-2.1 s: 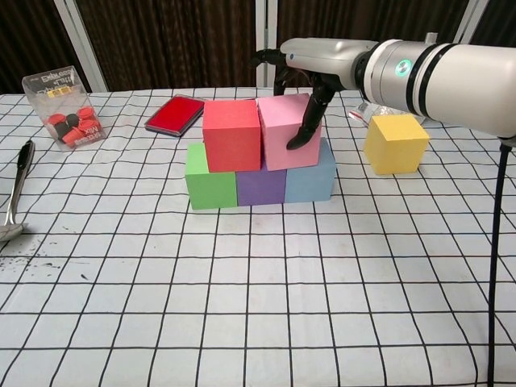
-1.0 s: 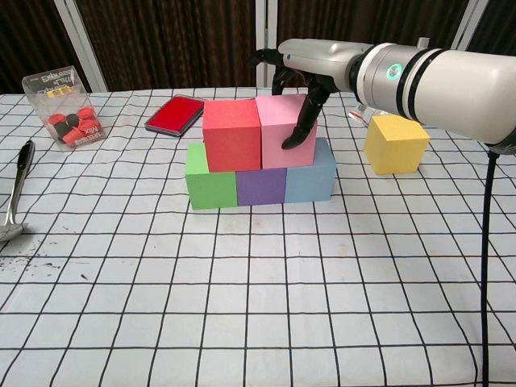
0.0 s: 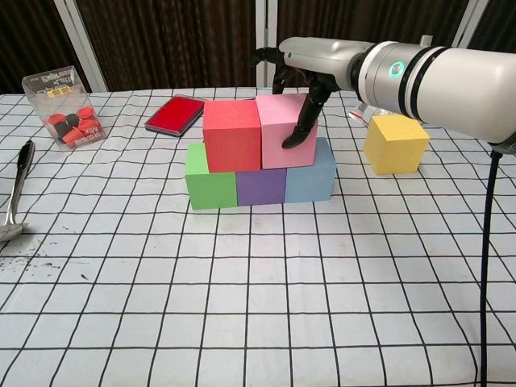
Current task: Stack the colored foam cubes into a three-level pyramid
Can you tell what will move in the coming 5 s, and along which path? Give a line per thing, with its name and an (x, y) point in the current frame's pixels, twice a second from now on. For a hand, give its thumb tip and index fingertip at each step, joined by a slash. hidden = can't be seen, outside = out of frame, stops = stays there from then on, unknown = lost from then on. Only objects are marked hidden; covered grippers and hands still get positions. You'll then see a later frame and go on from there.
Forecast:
silver and black robot hand: (285, 146)/(277, 102) (285, 147)/(277, 103) (284, 148)/(277, 105) (279, 144)/(260, 91) (258, 127)/(239, 70) (244, 135)/(232, 94) (236, 134)/(234, 102) (233, 128)/(230, 97) (242, 128)/(235, 96) (241, 132)/(234, 100) (241, 133)/(234, 101)

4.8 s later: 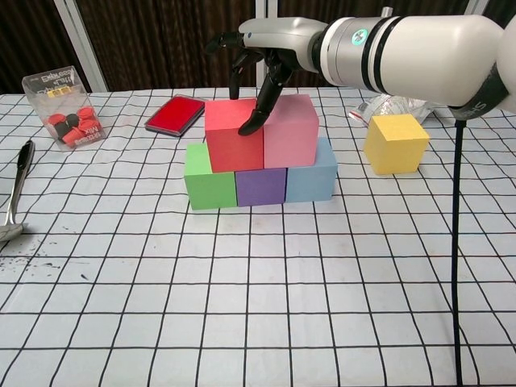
silver and black robot hand: (241, 132)/(234, 100) (242, 134)/(235, 102) (248, 139)/(227, 93) (260, 109)/(238, 50) (330, 121)/(309, 62) (367, 139)/(347, 80) (353, 157)/(336, 96) (339, 160)/(324, 98) (329, 162)/(312, 99) (326, 161)/(310, 99) (325, 159)/(311, 99)

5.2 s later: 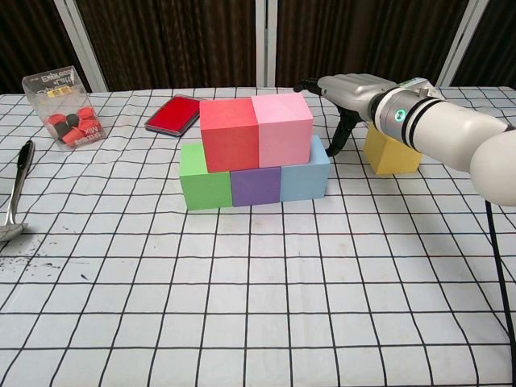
yellow foam cube: (396, 143) (396, 143) (396, 143) (396, 143) (396, 143) (396, 143) (395, 138) (385, 54) (303, 30) (278, 50) (267, 68)
silver and black robot hand: (324, 157)/(311, 98) (322, 158)/(306, 99) (334, 129)/(322, 69) (414, 99)/(397, 42) (436, 134)/(412, 78) (418, 155)/(396, 105) (404, 148)/(393, 109) (398, 69)/(393, 14) (319, 33)/(303, 0) (290, 56)/(277, 8) (277, 73)/(258, 26)

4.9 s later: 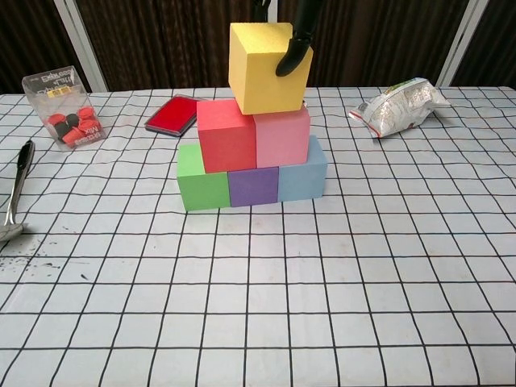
yellow foam cube: (269, 68) (259, 70) (250, 73) (249, 77) (244, 80) (242, 82) (241, 83) (241, 80) (245, 76) (243, 79) (244, 81)
silver and black robot hand: (279, 73)/(260, 26) (268, 73)/(250, 28) (258, 74)/(241, 31) (256, 78)/(240, 35) (251, 81)/(235, 39) (248, 84)/(234, 41) (247, 85)/(233, 42) (246, 82)/(234, 39) (248, 77)/(238, 35) (246, 80)/(236, 38) (247, 84)/(237, 41)

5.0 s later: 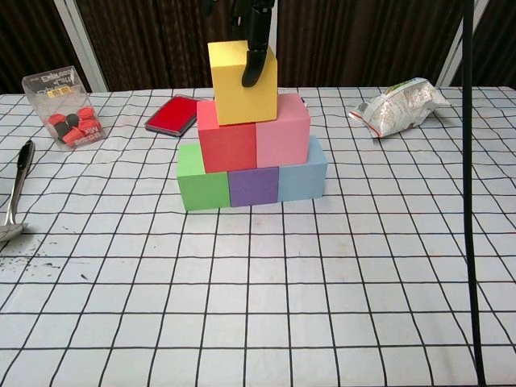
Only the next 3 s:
silver and black robot hand: (247, 84)/(237, 41) (247, 85)/(237, 42) (246, 88)/(236, 44) (248, 91)/(234, 41) (253, 82)/(231, 34) (414, 47)/(397, 0) outside

